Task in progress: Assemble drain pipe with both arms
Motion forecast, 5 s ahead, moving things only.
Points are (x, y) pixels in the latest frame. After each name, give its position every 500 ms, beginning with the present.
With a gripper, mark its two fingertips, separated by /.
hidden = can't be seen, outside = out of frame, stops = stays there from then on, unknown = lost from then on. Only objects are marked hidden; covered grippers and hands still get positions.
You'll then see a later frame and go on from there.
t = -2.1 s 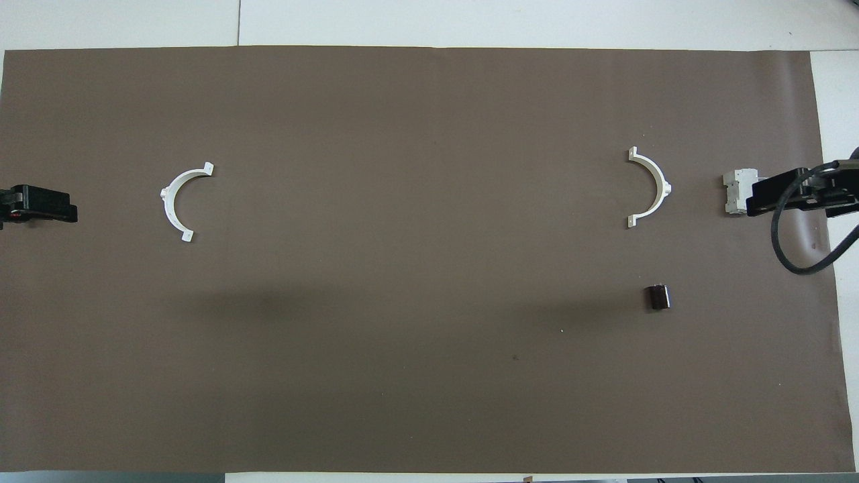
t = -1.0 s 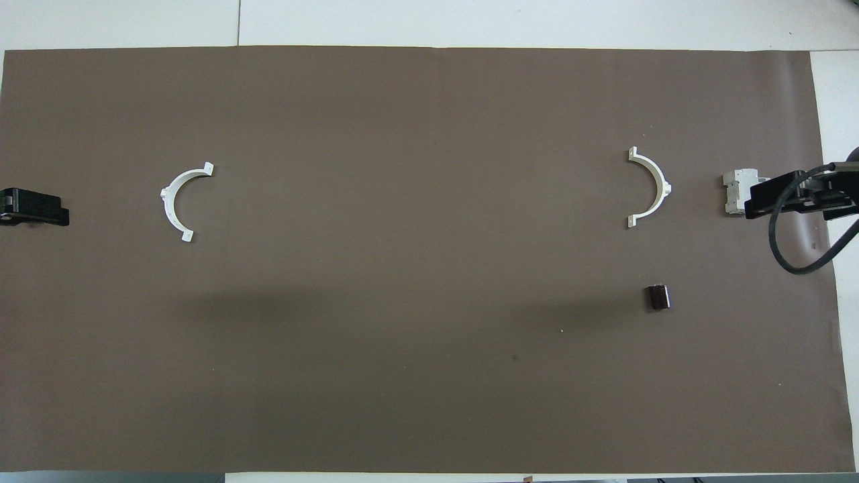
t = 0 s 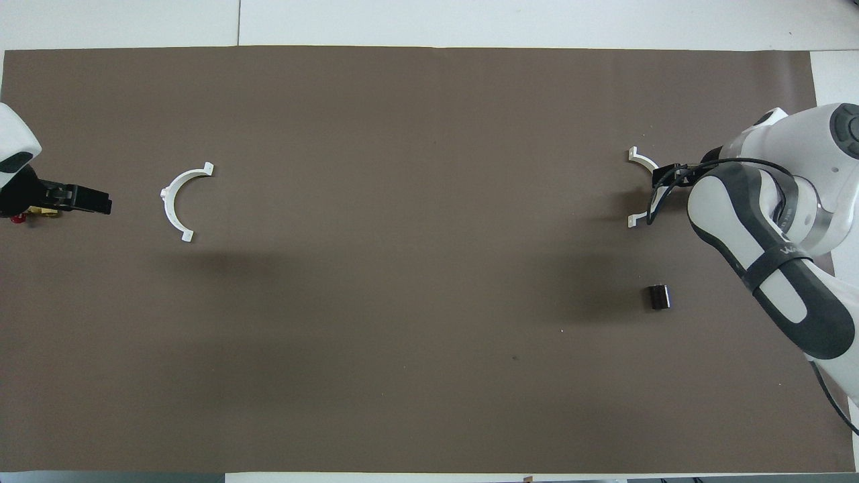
white half-ring pipe clamp: (185, 201) (185, 201) (185, 201) (186, 202) (185, 203) (175, 204) (166, 205) (162, 205) (158, 206) (189, 203) (244, 197)
white half-ring pipe clamp: (650, 186) (650, 186) (650, 186) (649, 187) (624, 191) (545, 195) (466, 200) (422, 213) hidden hidden hidden
robot's left gripper: (102, 205)/(41, 200) (147, 199)/(95, 193) (174, 203)/(127, 195) (184, 197)/(149, 191) (169, 196)/(160, 193) (154, 201)/(144, 201) (146, 205)/(135, 205) (145, 205)/(134, 206) (138, 207)/(127, 208) (165, 201)/(154, 201) (210, 187)/(199, 187)
robot's right gripper: (701, 184)/(657, 182) (685, 181)/(653, 182) (680, 183)/(654, 184) (674, 191)/(653, 192) (667, 185)/(658, 185) (595, 173)/(584, 172) (469, 204)/(458, 203) (446, 215)/(435, 215) (447, 215)/(437, 214) (442, 215)/(432, 215) (458, 200)/(426, 200)

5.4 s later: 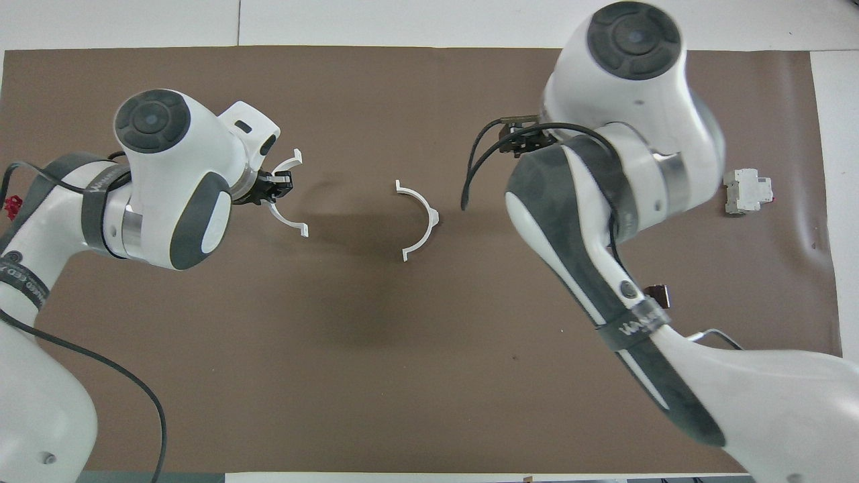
white half-ring pipe clamp: (285, 193) (334, 199) (370, 205) (379, 213) (384, 219) stops
robot's left gripper: (268, 195)/(258, 197) (330, 202)/(320, 205) (354, 207)/(345, 209) (370, 220)/(361, 222) (371, 223)/(361, 224) (372, 224)/(362, 226) (379, 223)/(352, 228) (358, 199)/(310, 211) (253, 190)/(200, 201) (135, 195)/(77, 205) (86, 203)/(22, 214)
robot's right gripper: (574, 150)/(517, 150) (805, 182)/(726, 182) (804, 219)/(729, 221) (801, 218)/(727, 220) (809, 213)/(736, 213) (814, 213)/(741, 212) (845, 210)/(770, 206) stops

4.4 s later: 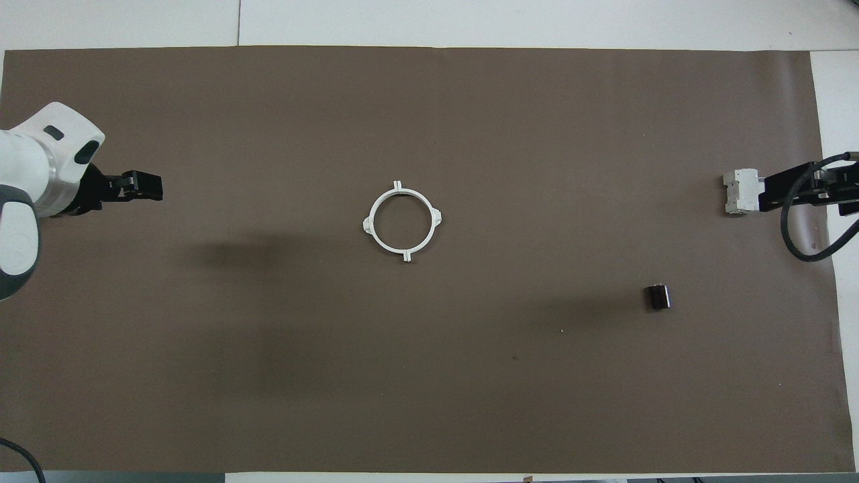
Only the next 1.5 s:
robot's left gripper: (155, 192)/(98, 201) (90, 205)/(27, 216) (71, 196)/(5, 209) (68, 198)/(1, 211)

